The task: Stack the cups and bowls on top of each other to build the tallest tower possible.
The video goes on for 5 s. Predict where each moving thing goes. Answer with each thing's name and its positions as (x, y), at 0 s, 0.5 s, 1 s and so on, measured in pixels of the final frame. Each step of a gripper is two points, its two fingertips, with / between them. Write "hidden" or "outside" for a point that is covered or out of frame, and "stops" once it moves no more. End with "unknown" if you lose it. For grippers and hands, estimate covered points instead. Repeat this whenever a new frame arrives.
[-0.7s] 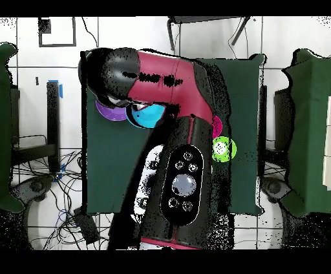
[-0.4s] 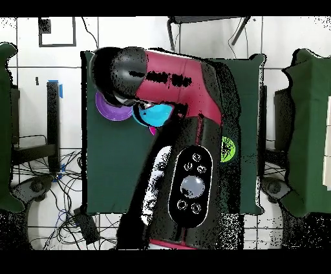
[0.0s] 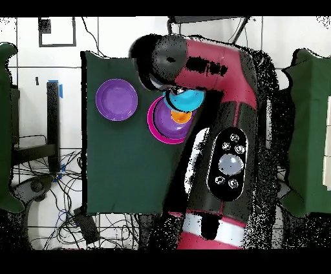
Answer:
light blue bowl: (186, 93) (195, 91) (190, 101) (192, 98) (196, 93) (196, 96) (195, 107) (193, 116) (192, 119) (191, 119) (188, 118)
gripper: (179, 80)/(179, 80) (192, 73)/(192, 73) (183, 92)/(183, 92) (184, 91)/(184, 91) (188, 79)/(188, 79) (188, 84)/(188, 84) (186, 98)/(186, 98) (184, 106)/(184, 106) (183, 108)/(183, 108) (182, 107)/(182, 107) (179, 106)/(179, 106)

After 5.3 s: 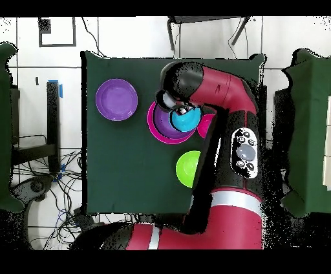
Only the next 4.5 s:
light blue bowl: (186, 117) (186, 116) (186, 114) (188, 112) (189, 111) (190, 115) stops
gripper: (178, 105)/(178, 105) (177, 104)/(177, 104) (178, 102)/(178, 102) (179, 98)/(179, 98) (181, 100)/(181, 100) (183, 104)/(183, 104) (181, 100)/(186, 106) (177, 98)/(184, 107) (177, 97)/(184, 106) (175, 95)/(182, 103)

